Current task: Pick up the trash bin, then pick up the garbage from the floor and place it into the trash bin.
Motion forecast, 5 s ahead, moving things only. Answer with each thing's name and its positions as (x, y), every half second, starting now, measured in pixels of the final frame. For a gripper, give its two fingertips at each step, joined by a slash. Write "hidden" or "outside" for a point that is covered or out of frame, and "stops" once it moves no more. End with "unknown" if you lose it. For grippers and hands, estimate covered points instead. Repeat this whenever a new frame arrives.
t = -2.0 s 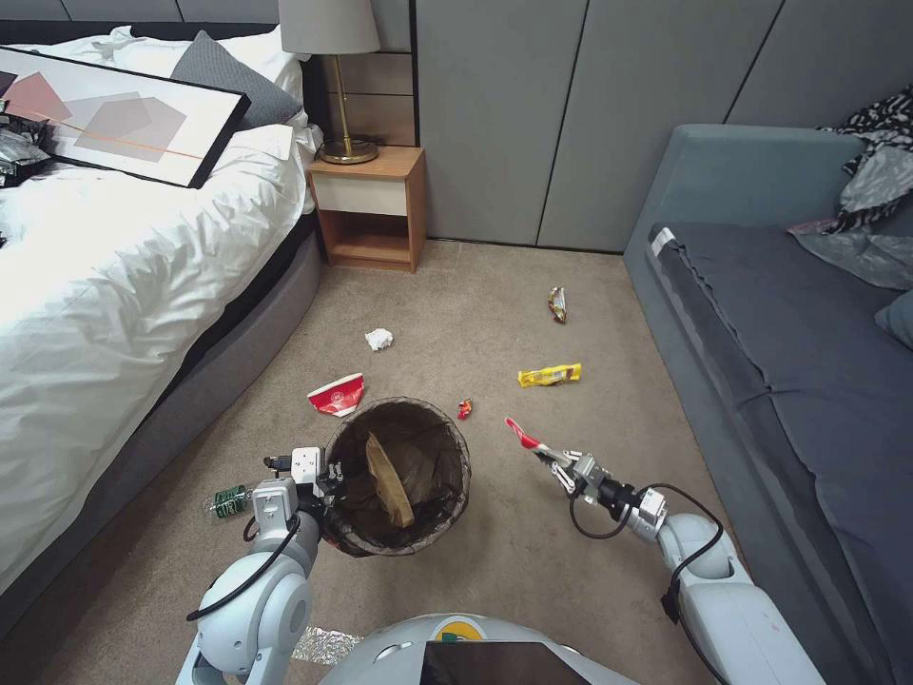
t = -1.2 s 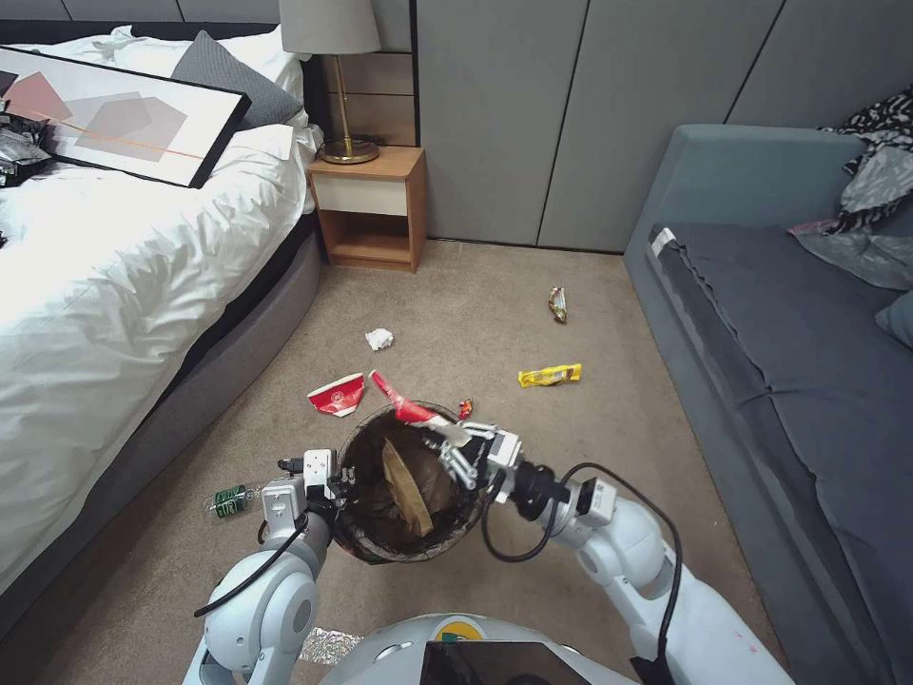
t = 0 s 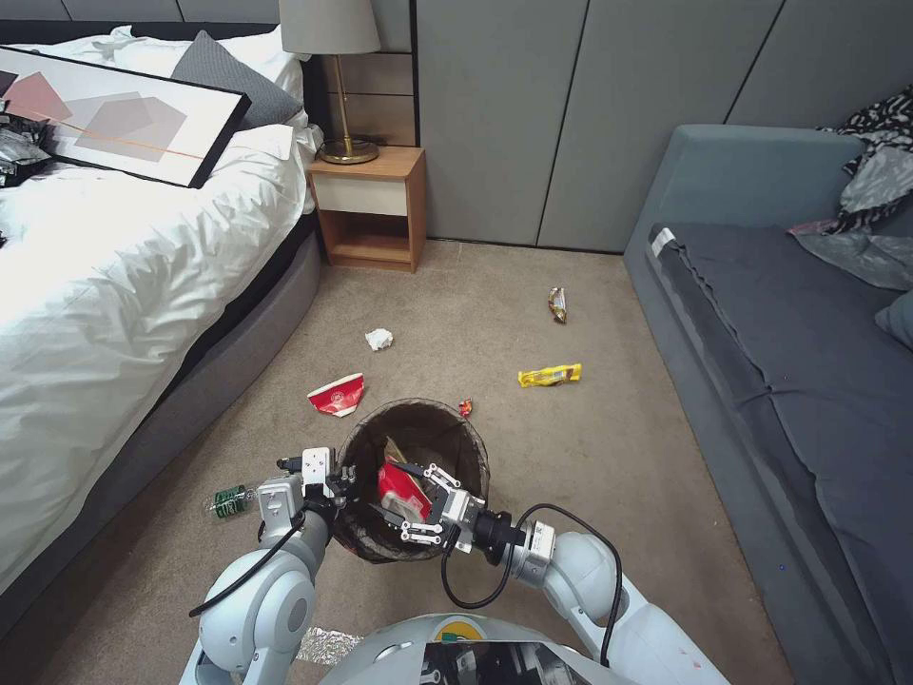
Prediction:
flattened red paper cup: (404, 494) (400, 518) (395, 517) (391, 513) (390, 512) (390, 512) (389, 512) (389, 511) (389, 509) stops
yellow snack wrapper: (549, 375) (549, 375) (549, 375) (549, 375) (550, 378) (550, 381) (554, 395) (564, 426) (572, 456) (578, 480) (579, 481)
small red candy wrapper: (465, 408) (465, 408) (465, 408) (465, 408) (465, 411) (465, 416) (465, 418) hidden hidden (471, 531) (472, 534)
robot's right gripper: (390, 472)/(372, 512) (406, 456)/(376, 524) (422, 429)/(388, 495) (596, 372)/(536, 379) (610, 411)/(549, 416) (615, 412)/(554, 415) (616, 410)/(555, 413) (617, 408)/(556, 412) (617, 406)/(556, 411) (615, 380)/(552, 394) (587, 383)/(552, 425)

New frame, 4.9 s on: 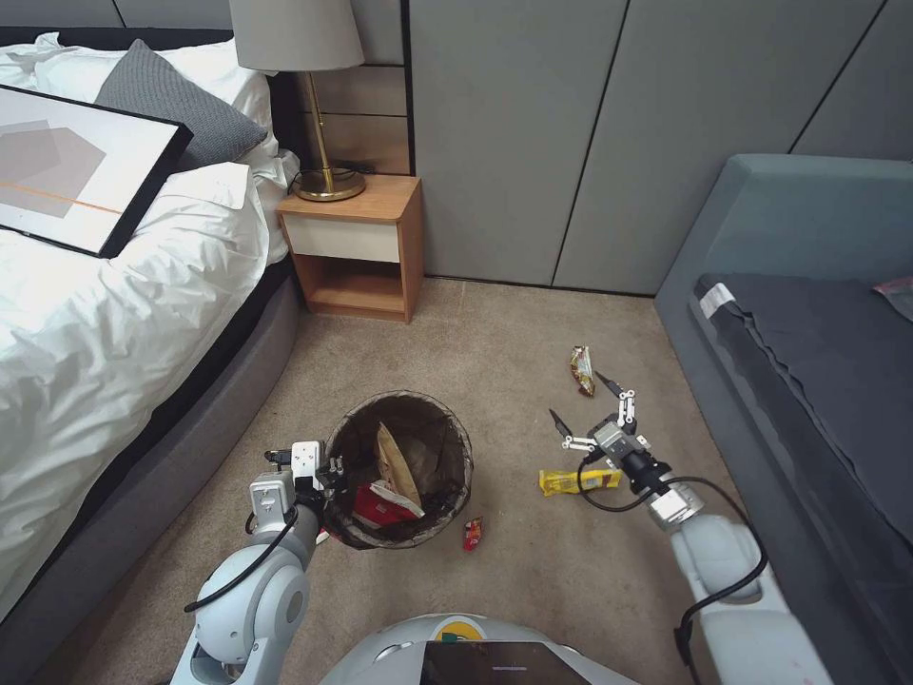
robot's right gripper: (595, 373)/(550, 408) (593, 391)/(584, 439) (594, 392)/(591, 439) (578, 413)/(587, 458) (590, 446)/(602, 493) (583, 461)/(595, 508) (577, 461)/(585, 507) (572, 465)/(577, 507) (564, 470)/(566, 503) (571, 472)/(573, 504) (589, 484)/(591, 503)

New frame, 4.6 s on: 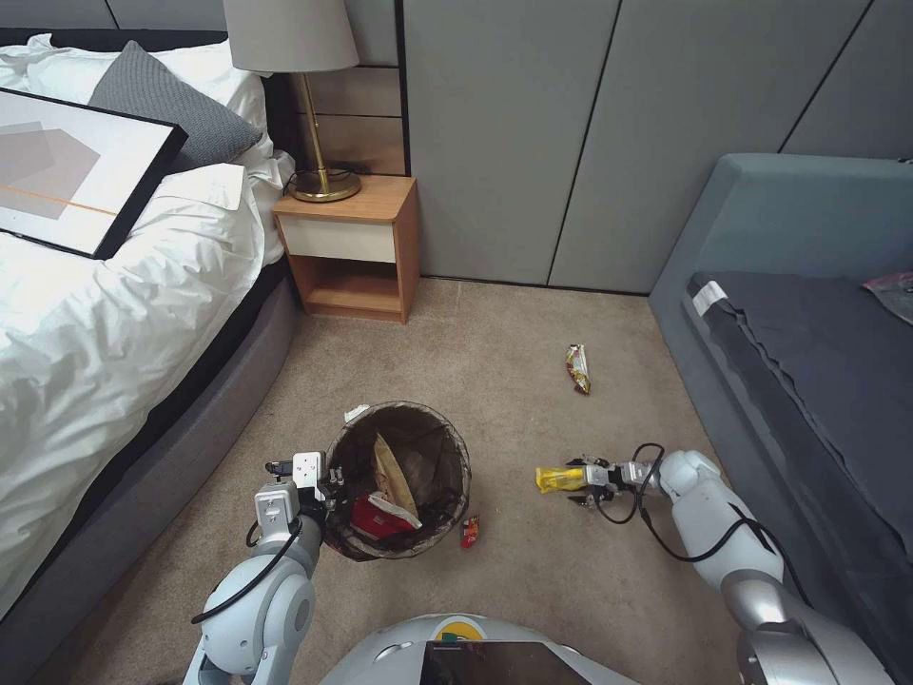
yellow snack wrapper: (575, 478) (581, 480) (586, 482) (571, 452) (521, 394) (441, 420) (377, 443) (381, 463) (396, 486) (405, 506) (405, 515)
robot's right gripper: (574, 472)/(576, 505) (590, 487)/(591, 502) (595, 495)/(595, 495) (574, 461)/(574, 461) (511, 406)/(510, 406) (399, 436)/(399, 436) (371, 470)/(370, 471) (381, 456)/(369, 479) (397, 441)/(365, 501) (413, 404)/(375, 464) (544, 317)/(493, 343)

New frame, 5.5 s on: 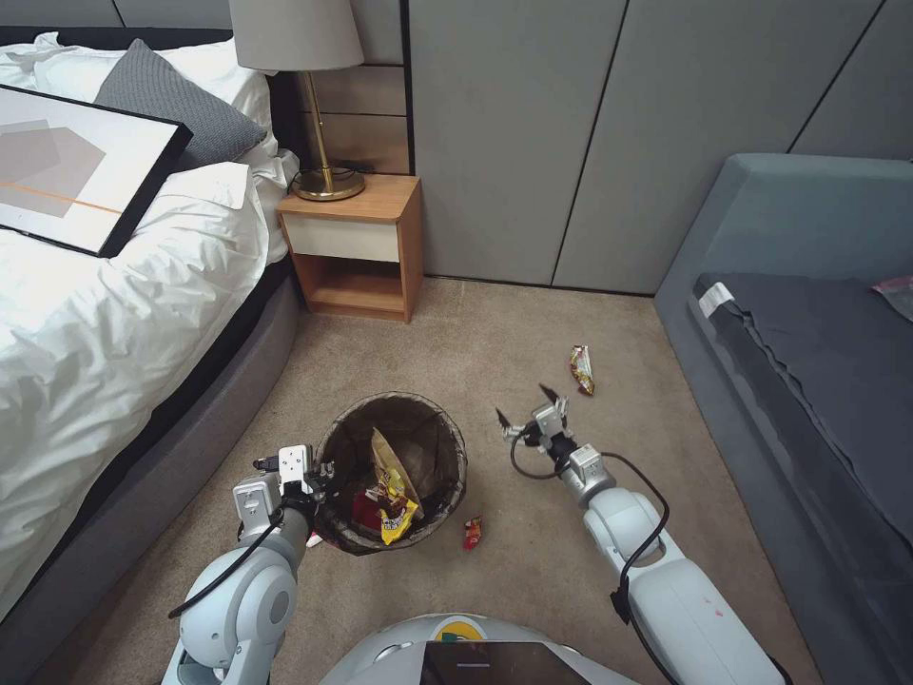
robot's right gripper: (537, 385)/(496, 408) (518, 458)/(485, 488) (510, 491)/(473, 516) (497, 517)/(460, 542) (503, 516)/(466, 538) (489, 514)/(452, 537) (485, 523)/(449, 547) (476, 521)/(443, 542) (471, 526)/(445, 543) (468, 534)/(461, 538) (466, 535)/(466, 536)

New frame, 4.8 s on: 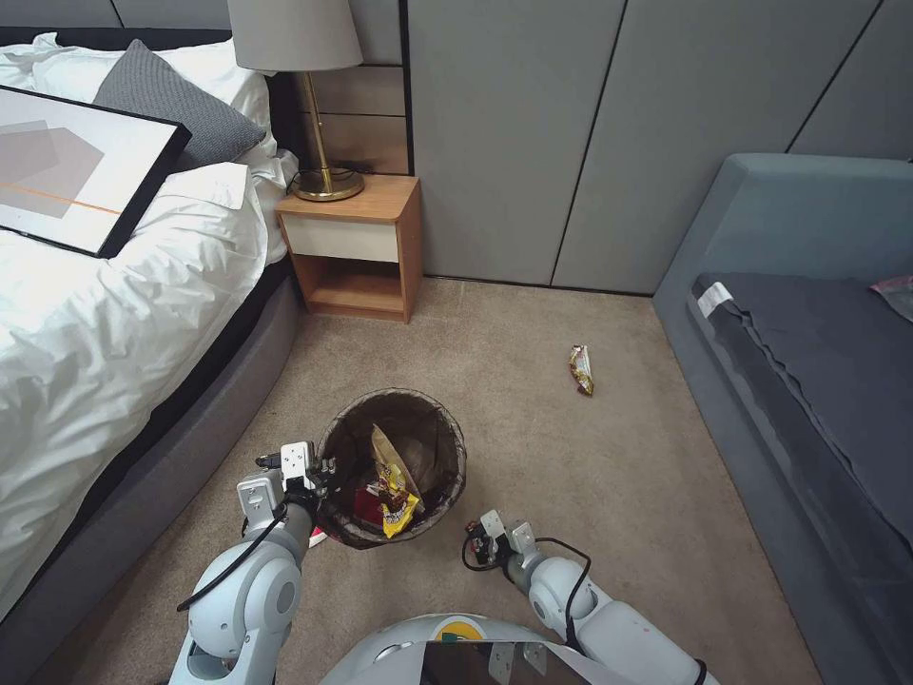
small red candy wrapper: (475, 538) (466, 486) (458, 433) (446, 397) (421, 428) (396, 458) (382, 481) (384, 494) stops
robot's right gripper: (466, 537)/(466, 537) (466, 534)/(466, 534) (475, 478)/(475, 478) (442, 383)/(442, 384) (378, 469)/(378, 469) (385, 458)/(366, 480) (400, 439)/(357, 488) (470, 367)/(416, 398) (519, 358)/(462, 379) (609, 399)/(547, 403) (643, 427)/(578, 424)

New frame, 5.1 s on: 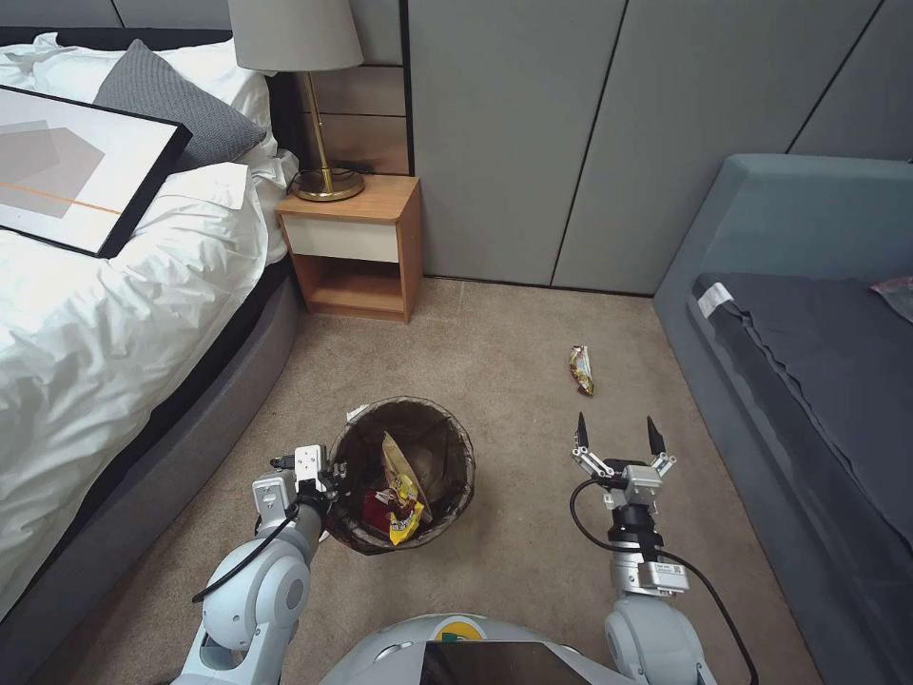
robot's right gripper: (643, 426)/(578, 423) (646, 416)/(582, 412) (647, 416)/(583, 412) (648, 414)/(584, 411) (649, 413)/(584, 410) (650, 412)/(586, 408) (670, 420)/(605, 421) (685, 469)/(624, 473) (673, 503)/(618, 506) (682, 538)/(630, 542) (687, 542)/(635, 545)

